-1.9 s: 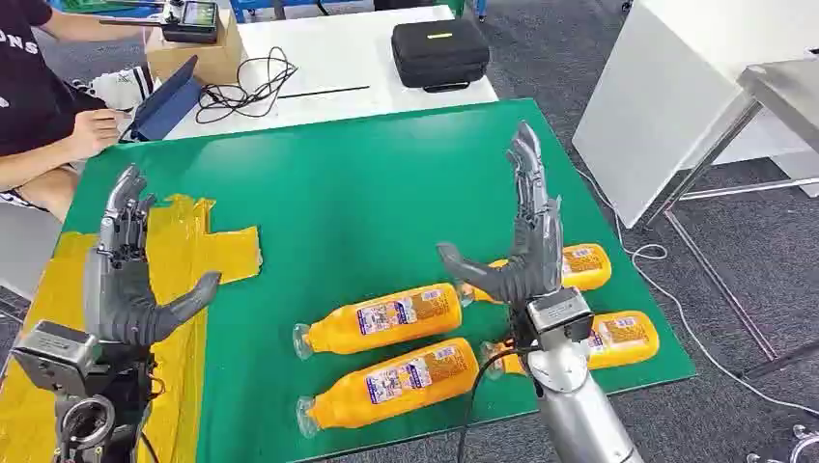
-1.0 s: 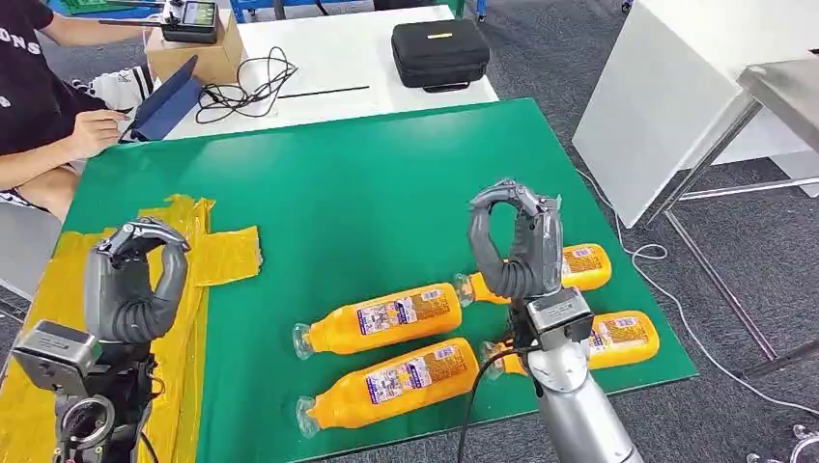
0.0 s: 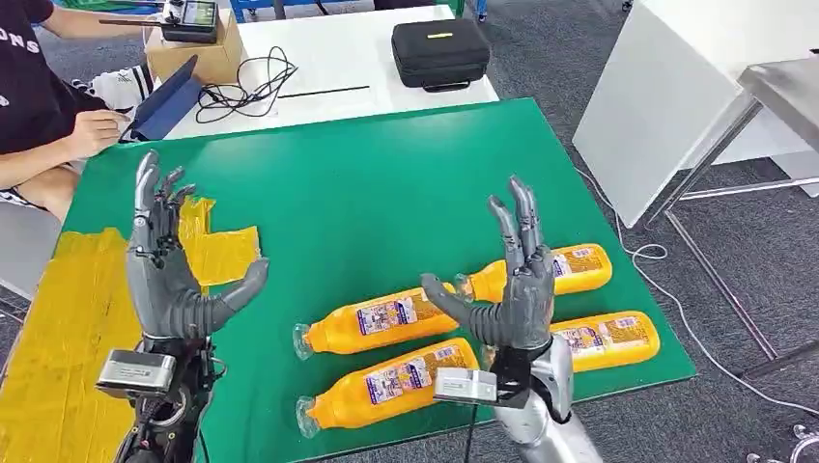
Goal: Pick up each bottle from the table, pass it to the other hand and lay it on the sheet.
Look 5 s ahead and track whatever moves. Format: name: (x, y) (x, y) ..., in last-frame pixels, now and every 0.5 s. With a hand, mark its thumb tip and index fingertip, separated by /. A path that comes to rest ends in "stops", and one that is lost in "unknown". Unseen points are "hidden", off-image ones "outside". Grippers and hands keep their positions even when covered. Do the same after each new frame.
orange juice bottle: (576, 345) (576, 345) (576, 345) (576, 345) (576, 345) (576, 345) (575, 345) (573, 344) (571, 340) (573, 342) (547, 345)
left robot hand: (264, 262)/(155, 152) (248, 260)/(146, 160) (246, 270)/(152, 178) (249, 271)/(160, 180) (251, 269)/(165, 180) (253, 266)/(169, 177) (256, 266)/(177, 181) (258, 269)/(180, 185) (258, 257)/(183, 176) (261, 252)/(187, 176) (262, 263)/(193, 190)
right robot hand: (426, 276)/(493, 198) (485, 308)/(495, 229) (584, 330)/(586, 251) (637, 344)/(624, 257) (654, 350)/(636, 267) (635, 361)/(629, 291) (611, 360)/(612, 296) (587, 359)/(590, 293) (582, 358)/(584, 301) (592, 366)/(596, 318) (569, 369)/(567, 317)
human hand on the left: (122, 114)/(129, 119) (122, 114)/(129, 119) (110, 109)/(118, 114) (113, 92)/(130, 107) (114, 86)/(136, 105) (114, 86)/(136, 107) (121, 82)/(141, 103) (136, 83)/(146, 98) (134, 83)/(146, 100) (111, 83)/(117, 93) (124, 109)/(135, 115)
human hand on the right: (150, 23)/(164, 15) (148, 19)/(164, 10) (150, 26)/(164, 19) (120, 68)/(139, 63) (115, 82)/(140, 81) (135, 71)/(153, 76) (144, 64)/(161, 64) (143, 60)/(162, 60) (141, 73)/(160, 68) stops

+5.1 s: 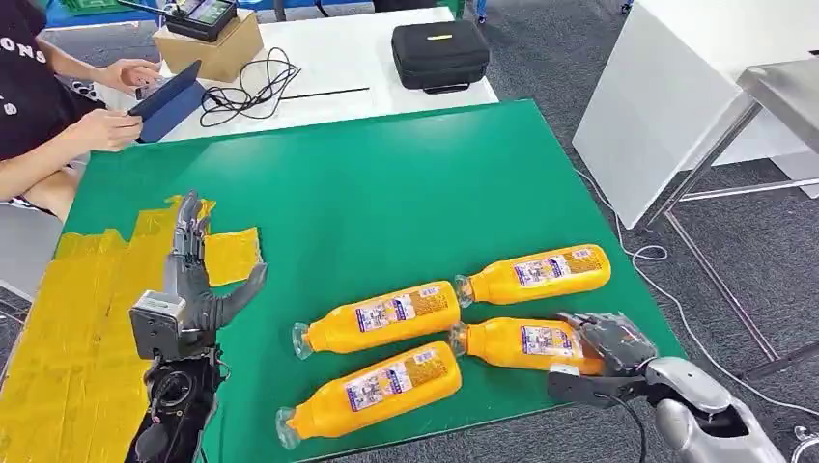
orange juice bottle: (540, 345) (503, 303) (521, 246) (450, 224) (383, 211) (333, 231) (313, 239) (308, 240) (279, 222) (234, 209) (188, 208)
left robot hand: (262, 266)/(195, 193) (261, 276)/(193, 205) (298, 283)/(250, 201) (336, 283)/(304, 189) (365, 284)/(347, 179) (357, 283)/(344, 169) (349, 286)/(346, 186) (344, 283)/(337, 204) (319, 255)/(296, 196) (269, 237)/(250, 183) (211, 235)/(215, 176)
right robot hand: (563, 370)/(559, 316) (537, 339)/(535, 278) (507, 298)/(553, 239) (439, 278)/(485, 221) (378, 268)/(421, 210) (339, 298)/(371, 228) (322, 307)/(353, 239) (318, 307)/(349, 239) (339, 303)/(357, 223) (405, 291)/(429, 207) (491, 274)/(540, 197)
human hand on the left: (128, 115)/(141, 120) (122, 113)/(134, 120) (114, 110)/(124, 119) (117, 111)/(131, 118) (122, 107)/(137, 109) (128, 79)/(142, 75) (141, 82)/(162, 77) (144, 84)/(166, 79) stops
human hand on the right: (139, 78)/(159, 69) (145, 81)/(168, 70) (148, 77)/(173, 66) (150, 76)/(173, 67) (149, 75)/(169, 69) (140, 74)/(153, 75) (149, 68)/(155, 76) stops

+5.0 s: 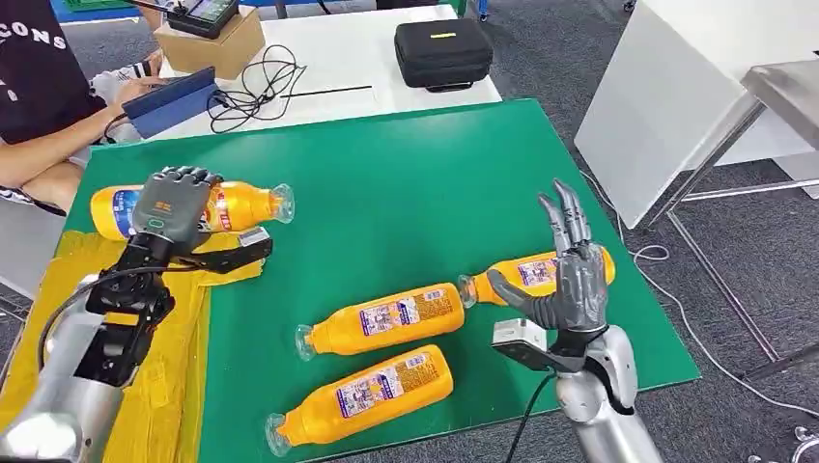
orange juice bottle: (188, 208) (179, 233) (170, 278) (168, 283) (171, 282) (190, 274) (238, 258) (244, 263) (243, 266) (225, 238) (202, 210)
left robot hand: (211, 235)/(215, 176) (205, 260)/(209, 203) (196, 298)/(192, 252) (192, 303)/(195, 251) (197, 305)/(199, 250) (220, 305)/(218, 243) (262, 294)/(253, 228) (253, 297)/(233, 231) (284, 303)/(290, 226) (274, 291)/(270, 207) (268, 281)/(255, 192)
right robot hand: (491, 274)/(540, 197) (516, 279)/(567, 203) (514, 284)/(562, 208) (513, 279)/(561, 202) (510, 284)/(556, 209) (508, 292)/(551, 217) (500, 302)/(540, 226) (499, 301)/(540, 225) (511, 304)/(545, 229) (561, 309)/(565, 235) (599, 310)/(579, 240)
human hand on the left: (146, 84)/(168, 81) (146, 84)/(168, 79) (143, 84)/(161, 81) (145, 86)/(168, 82) (146, 86)/(171, 82) (145, 86)/(170, 82) (143, 86)/(162, 82) (143, 86)/(161, 82) (138, 84)/(157, 82) (152, 149)/(167, 173) (157, 192)/(167, 233)

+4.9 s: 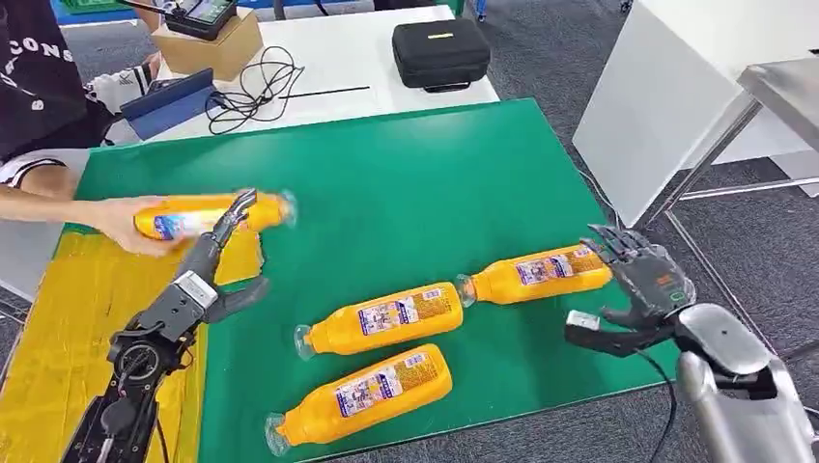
orange juice bottle: (210, 216) (173, 183) (135, 150) (122, 137) stops
orange juice bottle: (537, 275) (537, 275) (537, 275) (536, 274) (533, 271) (525, 255) (512, 206) (502, 204) (423, 218) (362, 234) (323, 248)
left robot hand: (266, 281)/(253, 192) (276, 280)/(259, 191) (285, 278)/(265, 190) (290, 277)/(268, 190) (292, 276)/(268, 191) (294, 281)/(270, 197) (296, 299)/(276, 211) (308, 298)/(288, 207) (358, 291)/(334, 198) (370, 285)/(351, 181) (360, 282)/(349, 164)
right robot hand: (601, 312)/(581, 240) (588, 299)/(573, 236) (575, 286)/(565, 232) (565, 283)/(561, 235) (557, 287)/(560, 242) (545, 279)/(553, 237) (523, 246)/(546, 205) (510, 253)/(540, 205) (421, 270)/(462, 218) (361, 291)/(402, 233) (328, 310)/(363, 246)
human hand on the left: (164, 201)/(174, 246) (129, 156)/(140, 184) (93, 111)/(107, 123) (98, 92)/(115, 94) (129, 91)/(152, 87) (146, 89)/(171, 82) (144, 84)/(169, 79) (143, 84)/(165, 79) stops

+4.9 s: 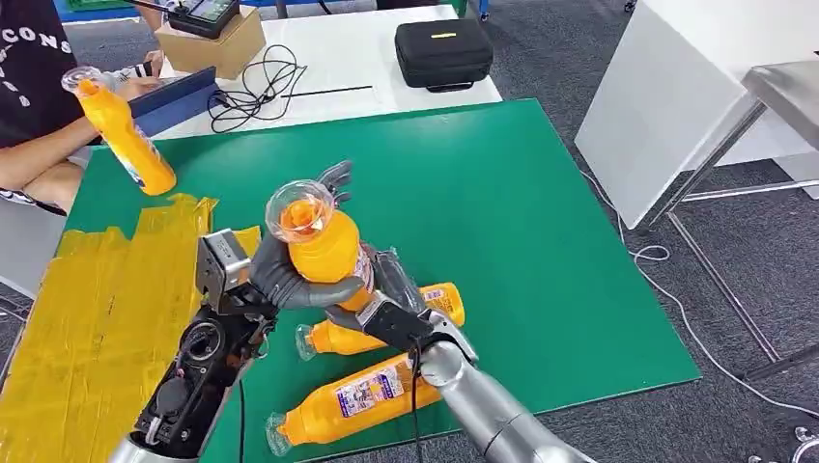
orange juice bottle: (324, 247) (320, 251) (319, 252) (315, 252) (252, 216) (189, 180) (150, 178) (149, 228) (148, 263) (159, 274) (171, 276)
left robot hand: (361, 281)/(349, 164) (357, 284)/(346, 168) (354, 284)/(358, 194) (352, 284)/(346, 220) (285, 249)/(276, 179) (219, 213)/(206, 137) (184, 209)/(171, 136) (196, 254)/(189, 196) (201, 288)/(198, 236) (205, 302)/(206, 244) (213, 301)/(215, 237)
right robot hand: (329, 310)/(363, 246) (324, 312)/(360, 249) (321, 312)/(357, 249) (325, 313)/(357, 251) (359, 306)/(394, 233) (394, 299)/(431, 215) (419, 292)/(457, 203) (430, 285)/(468, 200) (434, 280)/(468, 195) (431, 281)/(462, 196) (429, 285)/(458, 200)

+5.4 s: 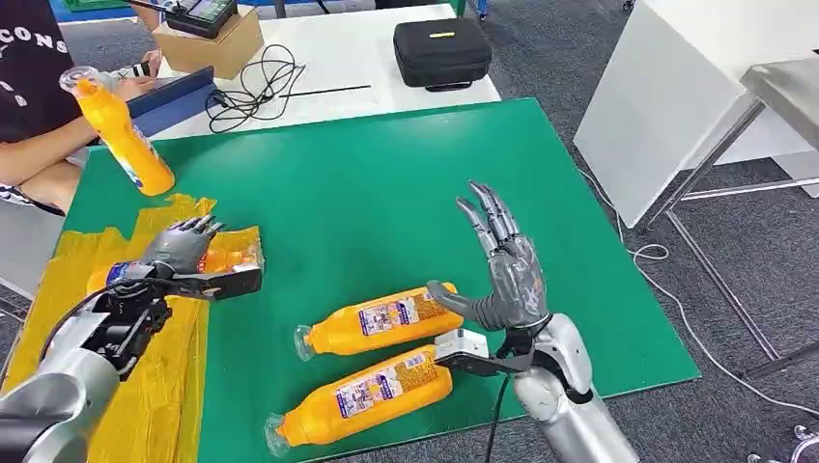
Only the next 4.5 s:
orange juice bottle: (173, 275) (173, 291) (173, 289) (173, 289) (173, 289) (173, 289) (173, 289) (170, 290) (162, 293) (72, 205)
left robot hand: (220, 292)/(221, 225) (248, 243)/(235, 170) (239, 231)/(229, 151) (248, 254)/(207, 141) (251, 256)/(197, 136) (251, 255)/(194, 136) (250, 261)/(192, 144) (248, 266)/(188, 153) stops
right robot hand: (429, 284)/(458, 200) (434, 302)/(450, 220) (434, 320)/(420, 242) (423, 318)/(397, 246) (405, 319)/(378, 250) (390, 318)/(365, 248) (390, 315)/(367, 242) (394, 316)/(374, 238) (402, 325)/(380, 248) (403, 332)/(390, 260)
human hand on the left: (138, 83)/(157, 81) (136, 82)/(154, 80) (136, 82)/(154, 81) (136, 78)/(156, 76) (136, 80)/(157, 81) (139, 84)/(162, 84) (113, 87)/(123, 82) (81, 133)/(70, 139) (113, 255)/(106, 303) (72, 205)/(84, 237)

